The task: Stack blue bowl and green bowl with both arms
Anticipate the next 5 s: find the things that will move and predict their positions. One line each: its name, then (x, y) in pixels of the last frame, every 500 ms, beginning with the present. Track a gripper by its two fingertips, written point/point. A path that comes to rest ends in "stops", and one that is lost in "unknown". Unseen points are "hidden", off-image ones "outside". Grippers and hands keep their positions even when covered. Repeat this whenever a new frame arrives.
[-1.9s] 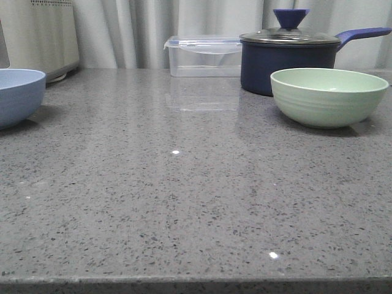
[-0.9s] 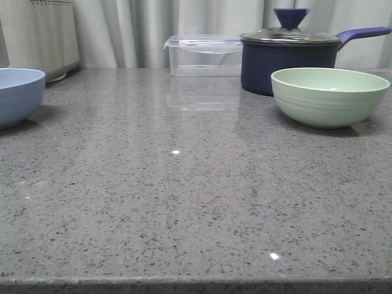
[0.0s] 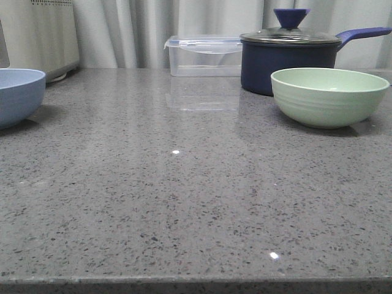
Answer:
green bowl: (330, 97) (330, 97) (330, 97) (331, 97) (333, 97) (325, 85) (256, 89) (189, 98) (187, 104) stops
robot's right gripper: outside outside outside (373, 77)/outside (379, 87)/(390, 89) (377, 79)/(380, 80) (266, 68)/(269, 68) (231, 86)/(234, 86) (230, 74)/(238, 75) (262, 65)/(271, 66) (261, 102)/(267, 103)

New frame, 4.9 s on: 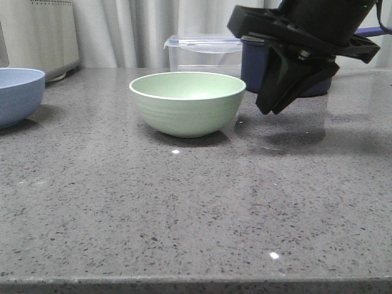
blue bowl: (12, 98) (12, 98) (12, 98) (12, 98) (12, 98) (12, 98) (12, 98) (22, 82) (62, 30) (104, 37) (146, 44)
robot's left gripper: outside outside outside outside outside outside outside outside outside (128, 7)/(130, 7) (149, 15)/(151, 14)
robot's right gripper: (262, 103)/(271, 104) (257, 104)/(258, 104) (245, 113)/(247, 113) stops

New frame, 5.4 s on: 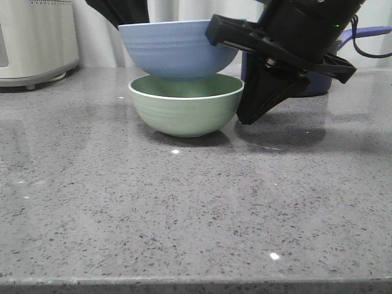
blue bowl: (179, 50) (181, 74) stops
robot's left gripper: (151, 14)/(153, 14) (145, 16)/(162, 10) (135, 15)/(154, 11) outside outside outside outside outside outside outside outside
robot's right gripper: (245, 112)/(246, 113) (245, 112)/(246, 113) (250, 124)/(251, 124) (285, 85)/(286, 85) (338, 23)/(340, 23) outside outside outside stops

